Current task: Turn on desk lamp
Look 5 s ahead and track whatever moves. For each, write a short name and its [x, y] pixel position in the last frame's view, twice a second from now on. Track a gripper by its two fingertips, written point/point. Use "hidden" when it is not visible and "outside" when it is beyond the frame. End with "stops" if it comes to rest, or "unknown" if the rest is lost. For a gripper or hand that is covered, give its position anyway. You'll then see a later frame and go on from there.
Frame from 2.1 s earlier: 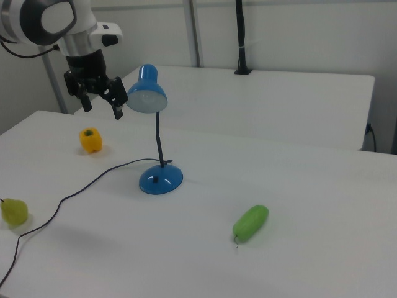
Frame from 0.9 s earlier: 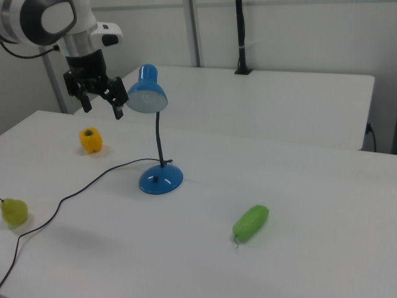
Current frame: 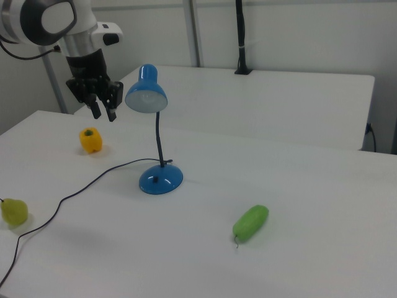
gripper: [113, 120]/[99, 118] [109, 120]/[108, 120] [109, 123]/[109, 123] [113, 144]/[112, 144] [129, 165]/[129, 165] [142, 170]/[142, 170] [154, 174]/[154, 174] [159, 178]/[159, 178] stops

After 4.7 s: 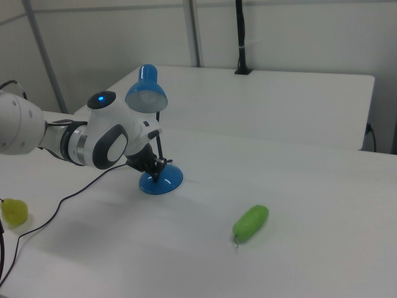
gripper: [157, 178]/[157, 178] [157, 178]/[157, 178] [156, 177]/[156, 177] [156, 177]/[156, 177] [155, 176]/[155, 176] [148, 177]/[147, 177] [127, 183]/[127, 183] [113, 167]/[96, 164] [108, 139]/[79, 133] [101, 124]/[76, 115] [105, 123]/[81, 115]

